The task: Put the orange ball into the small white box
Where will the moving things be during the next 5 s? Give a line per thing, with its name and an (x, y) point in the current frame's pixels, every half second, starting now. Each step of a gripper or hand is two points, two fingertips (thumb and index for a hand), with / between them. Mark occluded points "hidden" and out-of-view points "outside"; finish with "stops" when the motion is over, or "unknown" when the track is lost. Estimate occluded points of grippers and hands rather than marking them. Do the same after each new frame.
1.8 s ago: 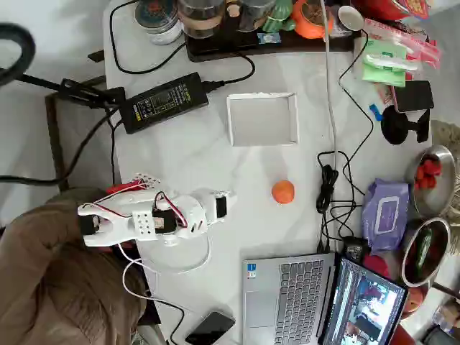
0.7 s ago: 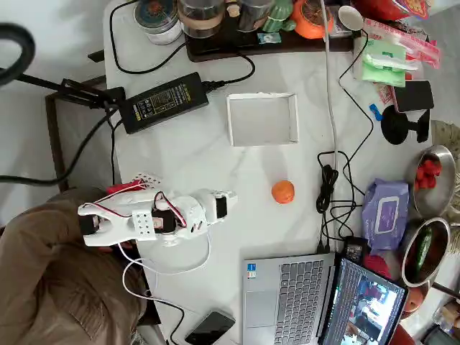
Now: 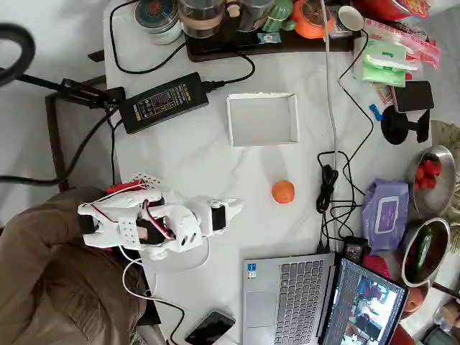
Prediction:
human hand on the right: outside (437, 153)/(427, 160) (435, 153)/(426, 159) (436, 158)/(429, 165) (453, 176)/(443, 189) outside outside outside outside outside outside
gripper: (238, 203)/(238, 203) (258, 216)/(258, 216) (290, 220)/(290, 220) (278, 211)/(278, 211) (271, 207)/(295, 210) (271, 206)/(304, 210) (261, 203)/(291, 206) (261, 200)/(290, 202) (261, 199)/(290, 201) (266, 198)/(293, 200) (267, 197)/(282, 198)

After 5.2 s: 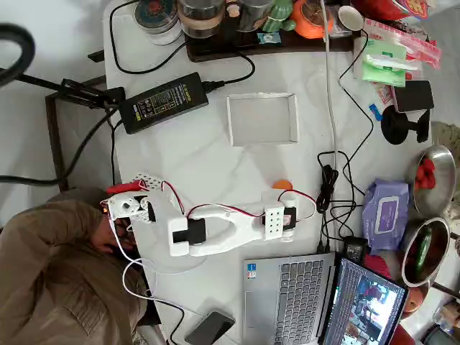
orange ball: (282, 190) (295, 198) (279, 132) (262, 106) (260, 110) (264, 108) (268, 106) stops
human hand on the right: outside outside (427, 318)/(425, 331) outside outside outside outside outside outside (404, 323)/(401, 328) (410, 313)/(403, 319)
gripper: (268, 197)/(283, 198) (282, 203)/(299, 204) (265, 133)/(282, 125) (258, 122)/(274, 112) (255, 127)/(269, 118) (254, 128)/(280, 113) (254, 128)/(284, 110) (268, 139)/(302, 125) (288, 174)/(327, 170) (280, 186)/(324, 186) (262, 196)/(306, 199)

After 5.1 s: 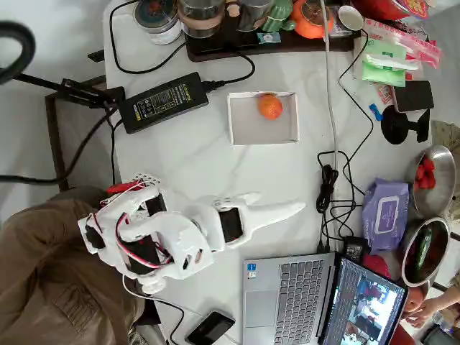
human hand on the right: (411, 310)/(403, 317) (433, 302)/(433, 316) outside outside outside outside outside outside (450, 212)/(451, 225) (448, 209)/(448, 220) (446, 213)/(446, 225)
gripper: (256, 197)/(299, 200) (230, 198)/(266, 200) (224, 198)/(257, 200) (219, 195)/(251, 195) (224, 197)/(225, 197) (223, 196)/(223, 196) (216, 194)/(217, 194) stops

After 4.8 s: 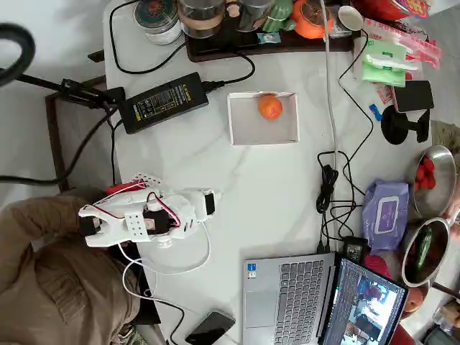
human hand on the left: outside outside (129, 314)/(142, 306) (132, 315)/(142, 309) (137, 310)/(147, 306) (143, 305)/(153, 301) stops

